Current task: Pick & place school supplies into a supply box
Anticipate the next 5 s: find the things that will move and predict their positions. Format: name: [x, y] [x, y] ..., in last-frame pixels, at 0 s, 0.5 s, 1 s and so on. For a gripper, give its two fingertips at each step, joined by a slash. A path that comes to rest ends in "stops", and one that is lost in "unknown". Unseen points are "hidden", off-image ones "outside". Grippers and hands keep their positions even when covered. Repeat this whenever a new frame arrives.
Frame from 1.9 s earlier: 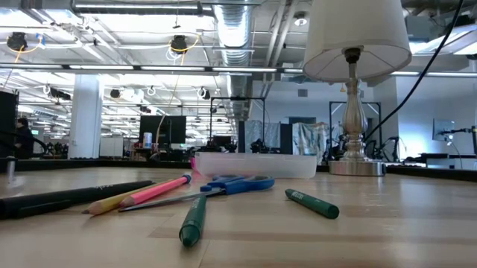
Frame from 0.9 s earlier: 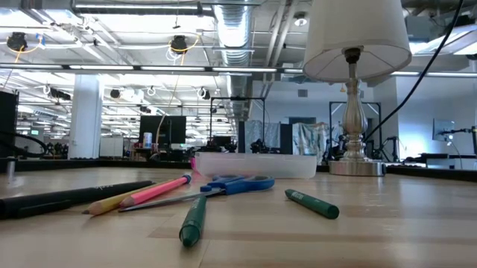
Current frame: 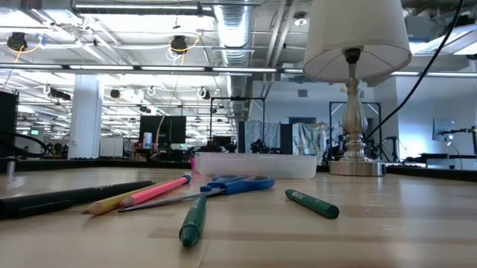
black crayon: hidden hidden hidden hidden hidden [131, 123] [213, 97] [238, 126] hidden hidden hidden
robot's left gripper: outside outside outside outside [50, 179]/[48, 180] [148, 109]/[148, 110] [229, 99]/[229, 100] [245, 125]/[245, 126] [245, 129]/[246, 131] [233, 117]/[234, 120] [206, 56]/[205, 59]
robot's right gripper: outside outside outside outside outside outside outside outside outside outside [331, 82]/[329, 85]

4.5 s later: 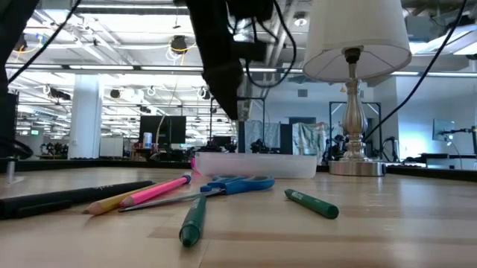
green crayon: [312, 203] [312, 203] [312, 203] [312, 203] [312, 203] [320, 204] [332, 205] [361, 204] [385, 201] [394, 197] [404, 193]
robot's left gripper: [233, 117]/[234, 120] [206, 56]/[205, 59] [122, 31]/[119, 33] [101, 2]/[97, 3] [99, 7]/[95, 7] [98, 10]/[93, 10] [98, 11]/[93, 11] [97, 13]/[92, 13] [97, 16]/[90, 16] stops
robot's right gripper: outside [331, 82]/[329, 85] [293, 117]/[297, 122] [277, 130]/[286, 138] [292, 166]/[300, 171] [295, 173]/[304, 176] [296, 208]/[305, 209] [335, 218]/[338, 216] [349, 207]/[339, 202] [335, 180]/[334, 177] [375, 174]/[374, 169]

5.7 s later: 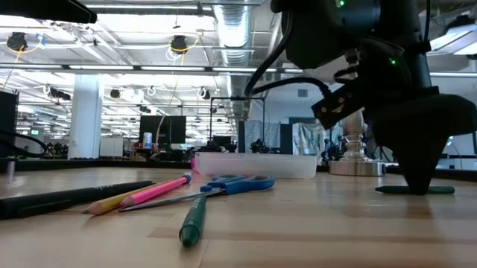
green crayon: [415, 190] [417, 190] [417, 191] [416, 190] [384, 181] [339, 168] [300, 156] [262, 144] hidden hidden hidden
robot's left gripper: [96, 19]/[89, 19] [94, 29]/[87, 31] [94, 29]/[87, 31] [94, 29]/[87, 31] [94, 29]/[87, 31] [94, 29]/[87, 31] [94, 29]/[87, 31] [93, 31]/[85, 33] [93, 31]/[85, 33] [95, 28]/[87, 26] [118, 40]/[110, 30]
robot's right gripper: [423, 201]/[419, 193] [421, 203]/[415, 198] [416, 203]/[414, 202] [413, 201]/[413, 200] [369, 182]/[369, 181] [337, 147]/[337, 146] [270, 133]/[269, 133] [261, 144]/[261, 142] [278, 133]/[277, 126] [299, 56]/[296, 54] outside

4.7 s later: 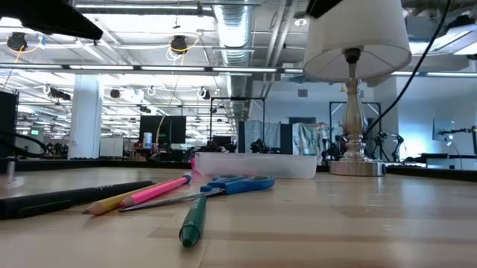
black pen: [66, 199] [66, 199] [66, 199] [66, 199] [66, 199] [66, 199] [64, 196] [65, 193] [69, 190] [72, 188] [82, 156]
yellow pencil: [128, 197] [128, 197] [128, 197] [128, 197] [128, 197] [128, 197] [128, 197] [131, 198] [135, 198] [139, 199] [141, 199]
pink pencil: [154, 191] [154, 191] [154, 191] [154, 191] [154, 191] [154, 191] [154, 191] [157, 191] [162, 191] [167, 191] [168, 191]
robot's left gripper: [102, 35]/[92, 30] [130, 43]/[123, 29] [138, 65]/[135, 49] [124, 127]/[128, 121] [118, 145]/[124, 142] [111, 178]/[115, 178] [97, 206]/[99, 212] [77, 207]/[67, 217] [75, 208]/[62, 216] [77, 208]/[73, 211] [85, 182]/[84, 184]
robot's right gripper: [315, 17]/[311, 16] outside outside outside outside outside outside outside outside/[367, 4] stops

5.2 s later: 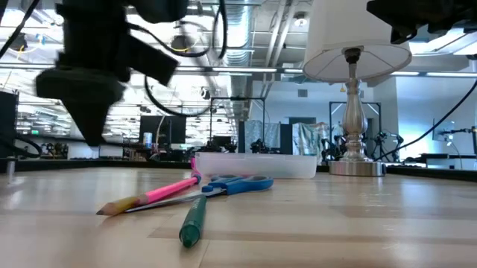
black pen: [86, 141] [170, 117] [232, 129] [241, 128] hidden hidden hidden hidden hidden hidden hidden
yellow pencil: [141, 199] [141, 199] [141, 199] [141, 199] [141, 199] [141, 199] [141, 199] [141, 199] [140, 199] [142, 199] [128, 198]
pink pencil: [168, 191] [168, 191] [168, 191] [168, 191] [168, 191] [168, 191] [168, 191] [168, 191] [167, 189] [173, 190] [158, 193]
blue-handled scissors: [218, 189] [218, 189] [218, 189] [218, 189] [218, 189] [218, 189] [218, 189] [218, 189] [221, 189] [234, 187] [238, 186]
robot's left gripper: [93, 144]/[92, 146] [176, 118]/[176, 120] [237, 128]/[238, 129] [247, 127]/[248, 128] [235, 128]/[238, 132] [206, 97]/[207, 103] [157, 63]/[158, 69] [82, 14]/[76, 15] [58, 3]/[47, 2] stops
robot's right gripper: outside/[367, 6] outside/[367, 6] [375, 3]/[367, 9] [375, 10]/[367, 15] [375, 21]/[368, 25] [356, 65]/[351, 67] [318, 54]/[311, 56] [257, 111]/[249, 108] [253, 175]/[242, 169] [262, 182]/[249, 174] [278, 188]/[254, 172]

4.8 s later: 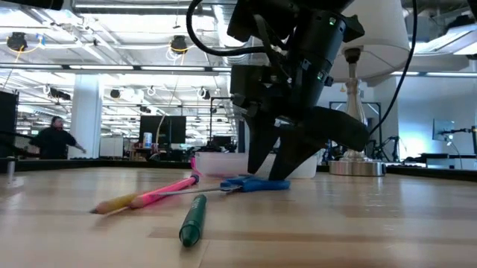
yellow pencil: [135, 198] [118, 199] [79, 190] [49, 182] [35, 179] [30, 178] stops
pink pencil: [162, 193] [151, 192] [123, 188] [110, 187] stops
blue-handled scissors: [237, 186] [238, 185] [253, 184] [268, 184] [271, 184] [271, 184] [271, 184] [271, 184] [277, 147] [271, 146] [267, 155]
robot's left gripper: [58, 5]/[48, 3] [58, 5]/[47, 4] [55, 11]/[44, 10] [48, 41]/[37, 41] [30, 143]/[29, 151] [12, 175]/[11, 183] [26, 169]/[24, 176] stops
robot's right gripper: [275, 187]/[256, 174] [279, 189]/[260, 178] [291, 192]/[281, 187] [312, 194]/[304, 191] [313, 195]/[304, 191] [311, 195]/[303, 192] [310, 194]/[304, 192] [309, 189]/[303, 187] [299, 150]/[295, 148] [288, 143]/[286, 141] [284, 145]/[282, 143]

